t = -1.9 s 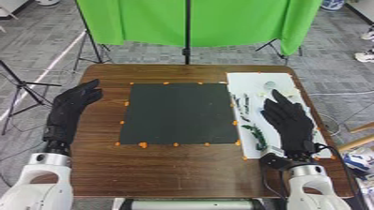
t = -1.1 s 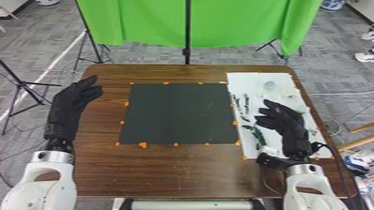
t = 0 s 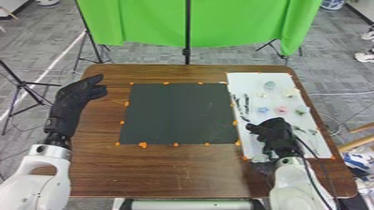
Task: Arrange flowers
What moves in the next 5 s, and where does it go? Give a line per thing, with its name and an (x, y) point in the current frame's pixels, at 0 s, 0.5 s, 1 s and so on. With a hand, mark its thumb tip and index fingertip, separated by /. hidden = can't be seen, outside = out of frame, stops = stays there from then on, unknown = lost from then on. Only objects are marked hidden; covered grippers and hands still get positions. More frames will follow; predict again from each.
dark green leafy sprig: (259, 139) (260, 140) (262, 141) (262, 143) (266, 130) hidden hidden (252, 135) (253, 135) stops
left hand: (106, 93)/(103, 76) (109, 94)/(105, 77) (111, 94)/(108, 78) (112, 95)/(109, 78) (113, 96)/(110, 79) (101, 93)/(98, 76) (92, 89)/(88, 72) (95, 93)/(92, 76) (98, 96)/(96, 80) (100, 97)/(97, 81) (101, 98)/(99, 81)
right hand: (247, 126)/(258, 138) (251, 134)/(262, 143) (255, 142)/(265, 149) (257, 144)/(265, 149) (261, 128)/(266, 134) (220, 105)/(227, 110) (217, 102)/(233, 103) (222, 117)/(239, 120) (232, 126)/(244, 134) (237, 129)/(248, 135) (241, 130)/(250, 134)

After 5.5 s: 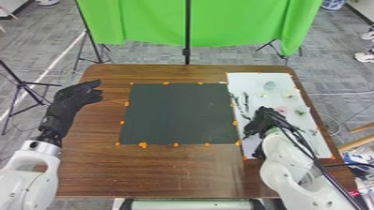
dark green leafy sprig: (256, 132) (256, 132) (257, 132) (258, 132) (258, 132) (258, 132) (258, 132) (258, 132) (259, 132) (262, 131) (265, 130)
right hand: (244, 131)/(253, 132) (242, 132)/(251, 134) (250, 133)/(256, 137) (261, 122)/(268, 125) (248, 107)/(269, 90) (246, 106)/(268, 83) (247, 121)/(265, 113) (247, 130)/(262, 131) (248, 130)/(262, 132) (254, 131)/(265, 133) (260, 132)/(268, 135)

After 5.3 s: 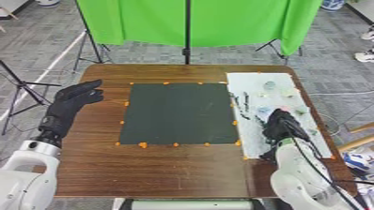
dark green leafy sprig: (266, 130) (232, 118) (197, 107) (167, 104) (157, 111) (153, 115) (151, 122) (149, 125) (147, 130) stops
left hand: (103, 97)/(101, 81) (89, 88)/(88, 72) (76, 79)/(74, 64) (74, 81)/(72, 65) (79, 98)/(76, 82) (73, 112)/(68, 97) (76, 114)/(70, 100) (79, 114)/(73, 100) stops
right hand: (264, 132)/(269, 135) (230, 120)/(235, 120) (197, 107)/(200, 105) (167, 104)/(170, 99) (158, 111)/(161, 106) (154, 116)/(157, 111) (150, 120)/(154, 116) (150, 124)/(154, 119) (147, 126)/(146, 112) (138, 129)/(128, 119) (130, 134)/(116, 130)

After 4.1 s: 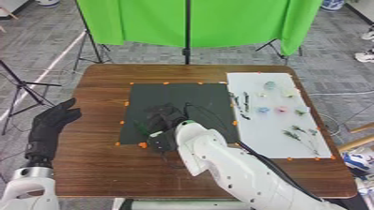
left hand: (81, 114)/(75, 100) (81, 114)/(75, 100) (81, 114)/(76, 100) (84, 114)/(78, 99) (86, 112)/(81, 97) (84, 111)/(78, 96) (84, 111)/(79, 95) (85, 112)/(82, 96) (87, 112)/(84, 97) (89, 113)/(86, 97) (90, 114)/(87, 98)
right hand: (147, 127)/(144, 110) (136, 129)/(124, 121) (130, 136)/(116, 133) (133, 135)/(123, 130) (135, 127)/(126, 120) (158, 91)/(155, 80) (233, 80)/(243, 68) (276, 116)/(289, 108) (284, 129)/(298, 122) (295, 119)/(310, 112) (295, 131)/(311, 126)

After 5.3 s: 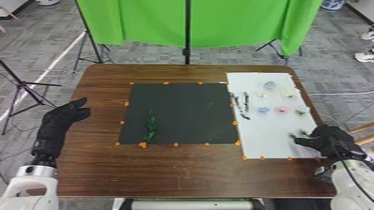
branched olive-green flower sprig: (307, 140) (304, 140) (284, 129) (251, 110) (216, 101) (177, 110) (175, 114) (174, 118) (175, 120) stops
right hand: (294, 141)/(310, 136) (292, 142)/(304, 140) (275, 131)/(283, 130) (245, 110)/(253, 108) (213, 100)/(219, 97) (176, 108)/(181, 105) (174, 114)/(178, 110) (169, 119)/(174, 115) (168, 120)/(169, 111) (170, 121)/(168, 107) (174, 121)/(169, 104)

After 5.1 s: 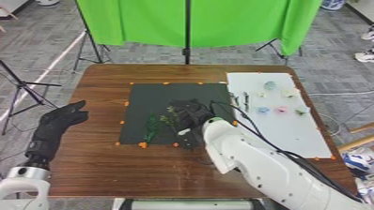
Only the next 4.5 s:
dark forked twig: (241, 106) (241, 106) hidden (241, 106) (241, 106) (241, 106) (241, 106) (241, 106) (243, 99) (246, 90)
right hand: (175, 121)/(169, 103) (174, 118)/(168, 107) (196, 88)/(203, 79) (242, 85)/(251, 78) (233, 93)/(249, 90) (229, 94)/(247, 93) (232, 99)/(244, 97) (236, 103)/(241, 101) (238, 98)/(244, 98) (241, 89)/(247, 92)

